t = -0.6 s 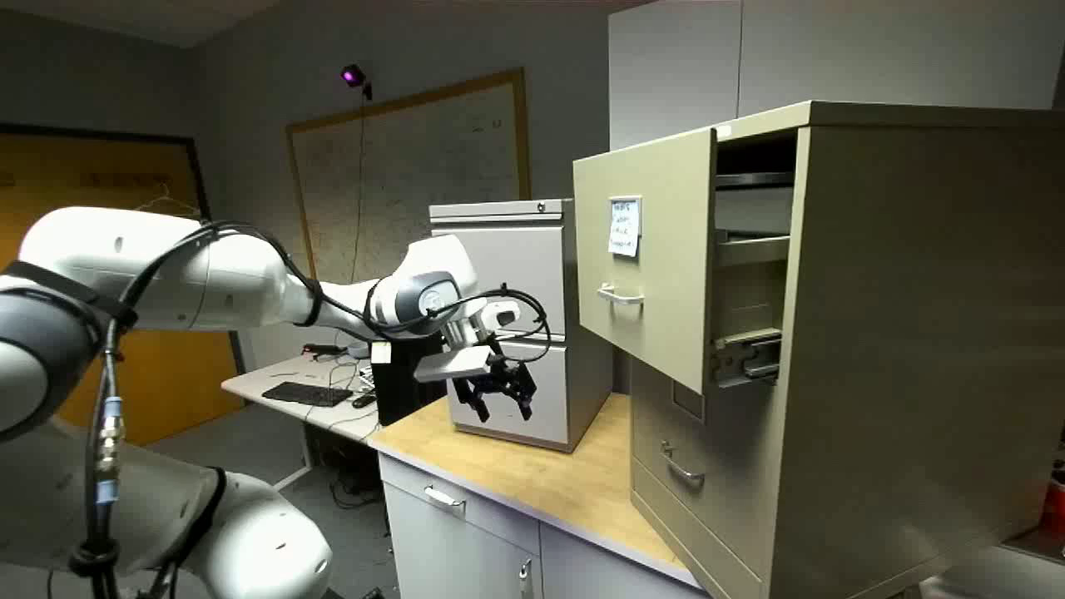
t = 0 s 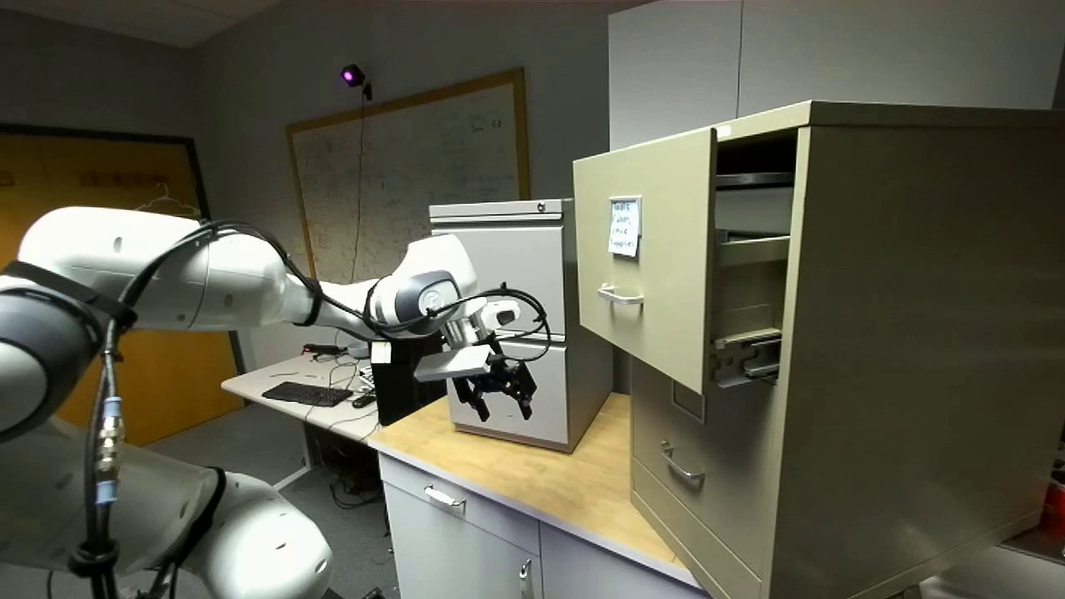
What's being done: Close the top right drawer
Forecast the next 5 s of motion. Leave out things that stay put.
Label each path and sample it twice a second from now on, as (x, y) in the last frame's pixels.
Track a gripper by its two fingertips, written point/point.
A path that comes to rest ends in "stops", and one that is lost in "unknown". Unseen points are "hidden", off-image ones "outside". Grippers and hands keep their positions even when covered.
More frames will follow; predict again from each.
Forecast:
beige file drawer with paper label: (671, 255) (671, 255) (671, 255) (671, 255) (671, 255) (671, 255) (671, 254) (678, 253) (689, 252) (699, 251) (706, 251)
gripper: (527, 416)/(488, 419) (528, 416)/(488, 419) (525, 409)/(492, 414) (514, 367)/(505, 373) (542, 318)/(542, 318) (576, 252)/(576, 253) (595, 228)/(595, 228) (606, 228)/(606, 229) (622, 228)/(622, 229) (641, 227)/(641, 228) (649, 227)/(649, 227)

